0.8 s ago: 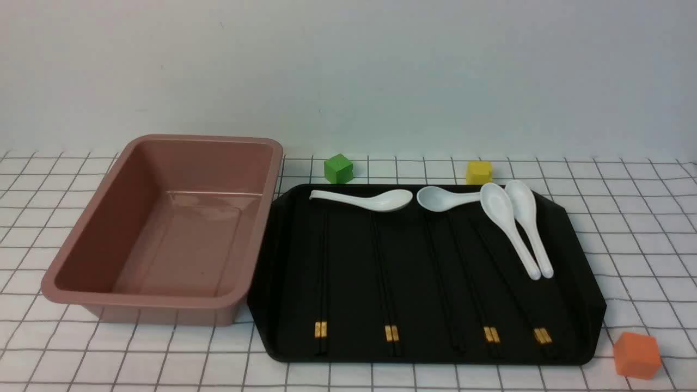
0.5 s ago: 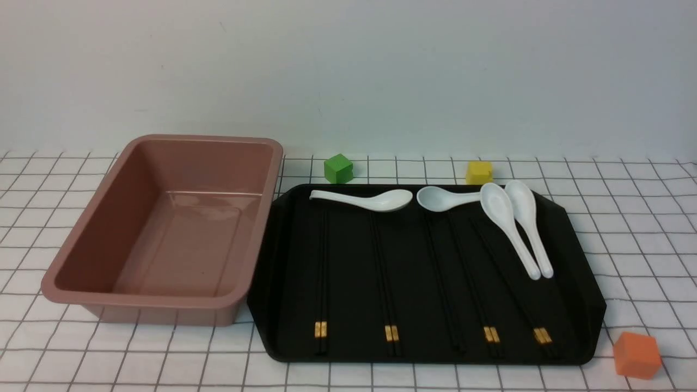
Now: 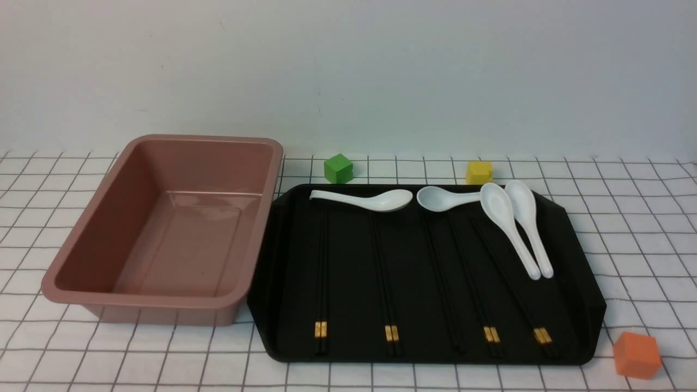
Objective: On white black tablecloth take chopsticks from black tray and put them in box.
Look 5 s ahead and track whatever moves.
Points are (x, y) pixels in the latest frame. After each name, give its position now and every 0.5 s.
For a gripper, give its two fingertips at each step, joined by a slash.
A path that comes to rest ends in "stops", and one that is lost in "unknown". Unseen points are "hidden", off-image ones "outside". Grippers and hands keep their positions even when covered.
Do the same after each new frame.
black chopsticks with gold bands: (323, 279) (323, 279) (323, 279) (323, 279) (323, 279) (323, 279) (323, 279) (327, 278) (297, 186) (189, 171) (200, 245)
robot's left gripper: outside outside outside (16, 342)/(7, 330) (130, 364)/(130, 364) (298, 339)/(307, 338) (318, 300)/(349, 301) (314, 311)/(344, 314) (352, 273)/(364, 272) (164, 205)/(177, 203) (165, 266)/(192, 264)

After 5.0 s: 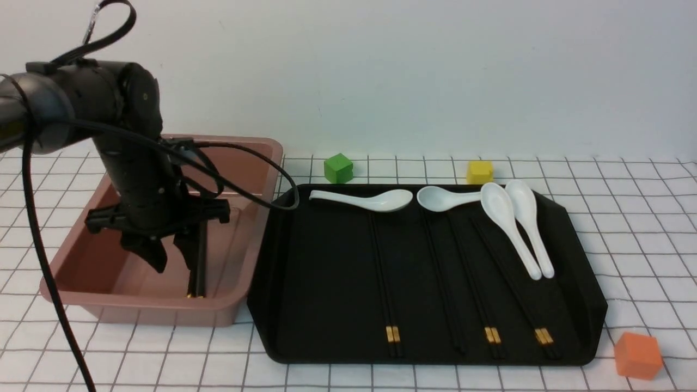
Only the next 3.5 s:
robot's left gripper: (165, 266)/(192, 264) (133, 206)/(133, 206) (132, 337)/(132, 337) (108, 319)/(108, 319) (73, 325)/(73, 325) outside outside outside

